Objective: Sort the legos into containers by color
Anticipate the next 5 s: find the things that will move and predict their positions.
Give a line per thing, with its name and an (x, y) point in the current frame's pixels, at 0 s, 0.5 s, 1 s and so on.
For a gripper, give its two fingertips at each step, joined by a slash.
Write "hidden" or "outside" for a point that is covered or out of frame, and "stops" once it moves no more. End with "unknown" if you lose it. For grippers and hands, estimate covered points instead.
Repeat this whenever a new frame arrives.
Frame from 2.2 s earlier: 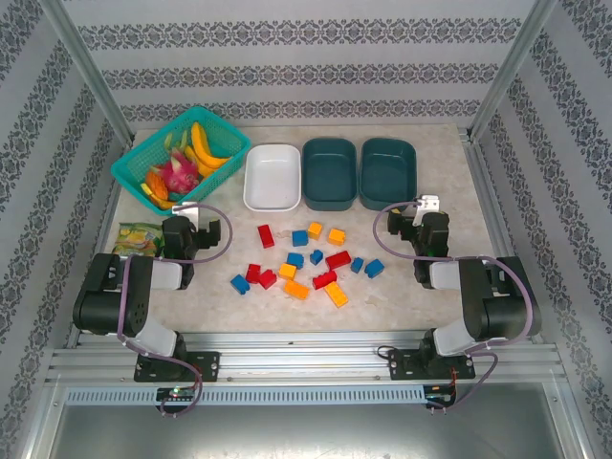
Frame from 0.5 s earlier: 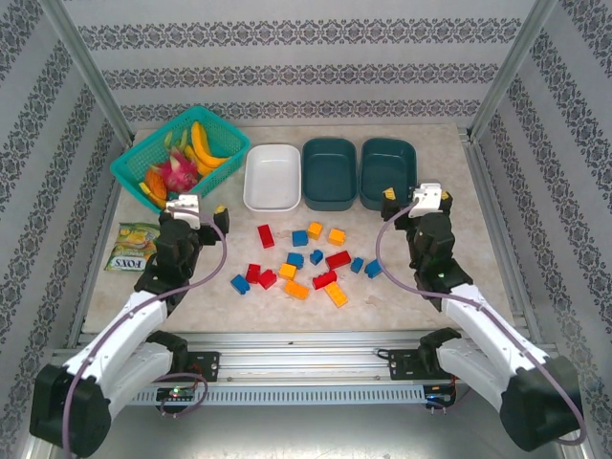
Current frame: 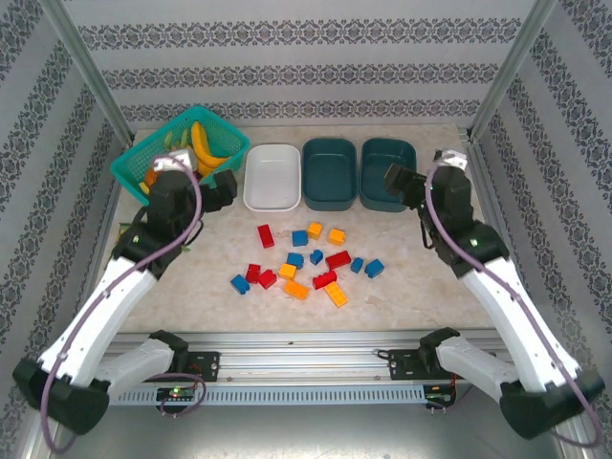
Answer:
blue lego brick: (374, 269) (374, 269) (374, 269) (373, 267) (379, 226) (385, 185) stops
long red lego brick: (266, 236) (266, 236) (266, 236) (266, 236) (266, 236) (266, 236) (266, 236) (266, 236) (267, 218) (268, 200) (269, 186)
robot's left gripper: (190, 183)/(228, 176) (265, 215)/(296, 214) (279, 222)/(307, 222) (279, 222)/(307, 222) (292, 191)/(320, 186) (301, 175)/(329, 167) (275, 192)/(302, 184) (253, 241)/(276, 234) (253, 245)/(268, 240) (246, 241)/(256, 237) (269, 185)/(278, 182)
robot's right gripper: (396, 171)/(432, 183) (375, 235)/(397, 254) (367, 257)/(381, 272) (371, 261)/(378, 268) (388, 178)/(397, 184) (384, 181)/(392, 185) (376, 167)/(395, 176) (324, 219)/(344, 218) (326, 236)/(345, 231) (323, 230)/(342, 225) (320, 215)/(340, 212)

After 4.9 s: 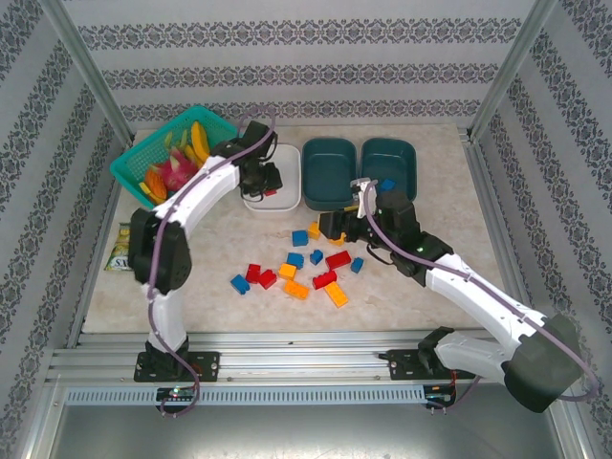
long orange lego brick: (336, 295) (336, 295) (336, 295) (336, 295) (336, 295) (338, 295) (339, 280) (330, 204) (327, 183) stops
robot's left gripper: (265, 190)/(274, 187) (270, 192)/(281, 189) (266, 193)/(286, 188) (250, 179)/(274, 170) (243, 240)/(265, 233) (238, 247)/(259, 239) (241, 245)/(262, 235) (259, 197)/(280, 183) (262, 191)/(282, 176) (258, 194)/(279, 181) (239, 235)/(262, 228)
robot's right gripper: (319, 217)/(339, 213) (325, 217)/(346, 215) (332, 228)/(355, 225) (339, 259)/(360, 255) (330, 300)/(351, 291) (330, 297)/(342, 291) (336, 288)/(345, 283) (323, 193)/(333, 193) (324, 175)/(332, 177) (318, 172)/(335, 175) (298, 181)/(316, 181)

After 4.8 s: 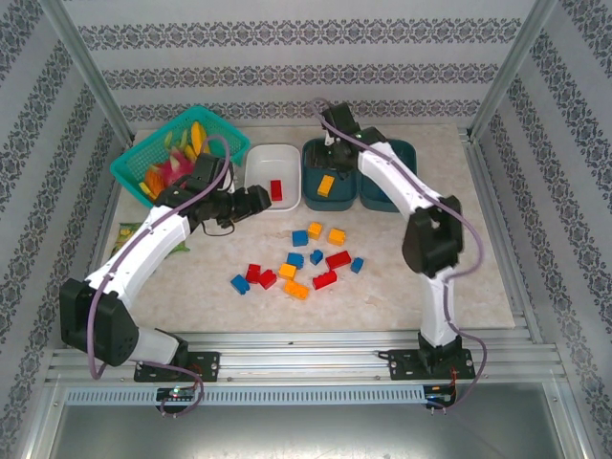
small red lego brick: (253, 273) (253, 273) (253, 273) (253, 273) (258, 247) (260, 223) (260, 200) stops
small blue lego brick: (357, 265) (357, 265) (357, 265) (357, 265) (357, 265) (357, 265) (357, 265) (357, 265) (357, 265) (357, 265) (362, 251)
robot's left gripper: (245, 214)/(267, 204) (242, 258)/(263, 256) (247, 267)/(264, 268) (248, 268)/(261, 270) (252, 250)/(262, 251) (265, 186)/(274, 186) (255, 189)/(264, 189) (254, 199)/(269, 199) (253, 183)/(275, 180) (274, 223)/(293, 219) (271, 226)/(290, 223)
robot's right gripper: (312, 162)/(329, 164) (303, 243)/(320, 241) (304, 248)/(320, 245) (304, 249)/(321, 246) (306, 240)/(322, 238) (319, 206)/(336, 208) (323, 196)/(340, 201) (330, 206)/(348, 213) (357, 239)/(373, 250) (354, 252)/(368, 263) (355, 259)/(364, 266)

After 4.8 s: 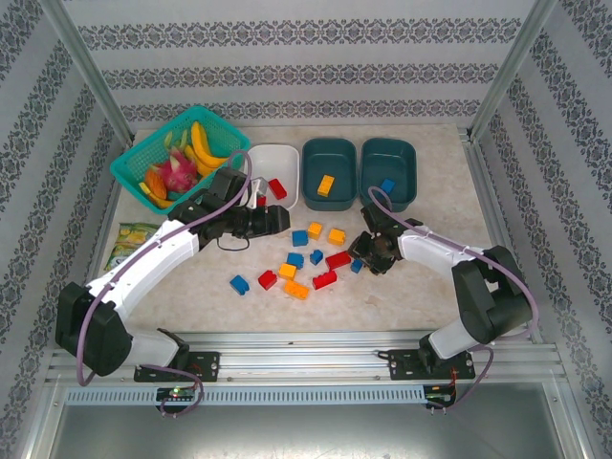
small blue lego brick: (357, 265) (369, 230) (382, 195) (380, 186) (371, 193) (369, 195) (369, 195) (369, 195) (369, 195) hidden hidden
small red lego brick: (268, 279) (268, 279) (268, 279) (268, 279) (268, 279) (268, 279) (268, 279) (268, 279) (268, 279) (270, 246) (273, 190)
robot's left gripper: (271, 227)/(289, 224) (274, 226)/(292, 222) (290, 201)/(307, 196) (306, 186)/(322, 180) (303, 186)/(319, 179) (286, 195)/(305, 189) (259, 264)/(280, 263) (255, 273)/(274, 282) (260, 279)/(270, 285) (255, 239)/(265, 242) (266, 192)/(276, 193)
robot's right gripper: (353, 256)/(366, 266) (357, 260)/(363, 265) (389, 190)/(396, 195) (375, 185)/(381, 188) (370, 188)/(383, 193) (367, 156)/(383, 162) (319, 261)/(336, 258) (321, 272)/(337, 266) (321, 270)/(338, 265) (321, 244)/(339, 239) (316, 204)/(336, 205)

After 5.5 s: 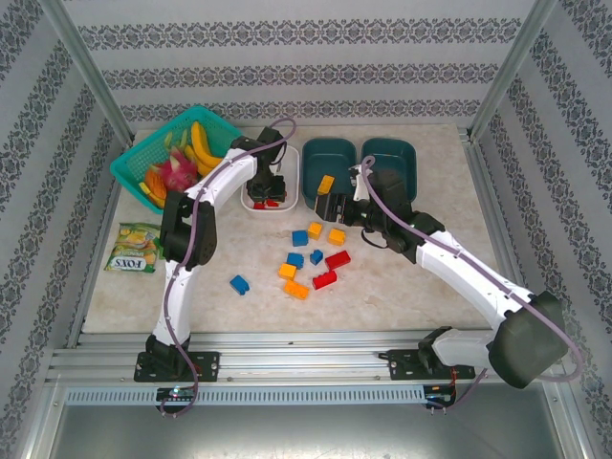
square orange lego brick: (337, 236) (337, 236) (337, 236) (337, 236) (337, 236) (338, 218) (339, 195) stops
robot's left gripper: (268, 202)/(277, 202) (265, 206)/(280, 206) (259, 189)/(281, 185) (243, 237)/(265, 229) (244, 235)/(264, 227) (253, 232)/(272, 223) (278, 193)/(297, 183) (282, 189)/(300, 179) (271, 195)/(290, 187) (292, 242)/(310, 246) (312, 276)/(327, 290)
robot's right gripper: (318, 203)/(338, 205) (323, 210)/(345, 214) (334, 221)/(357, 225) (329, 234)/(353, 240) (330, 237)/(348, 242) (336, 216)/(348, 217) (337, 181)/(349, 181) (332, 192)/(344, 192) (326, 181)/(345, 182) (338, 218)/(358, 217) (357, 263)/(381, 263)

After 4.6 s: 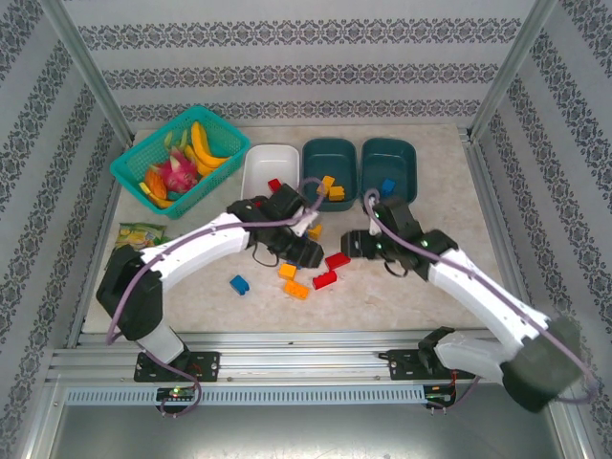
long red lego brick: (324, 279) (324, 279) hidden hidden hidden (261, 180) (259, 185) stops
robot's left gripper: (301, 256)/(318, 262) (314, 274)/(329, 289) (317, 279)/(323, 285) (301, 228)/(307, 231) (269, 177)/(276, 177) (257, 181)/(263, 181) (252, 187)/(268, 186) (248, 169)/(268, 164) (236, 236)/(256, 230) stops
robot's right gripper: (345, 243)/(366, 243) (359, 266)/(382, 266) (360, 268)/(383, 269) (349, 248)/(370, 250) (319, 210)/(340, 212) (318, 208)/(339, 211) (318, 211)/(340, 214) (306, 235)/(323, 238) (307, 253)/(322, 262) stops

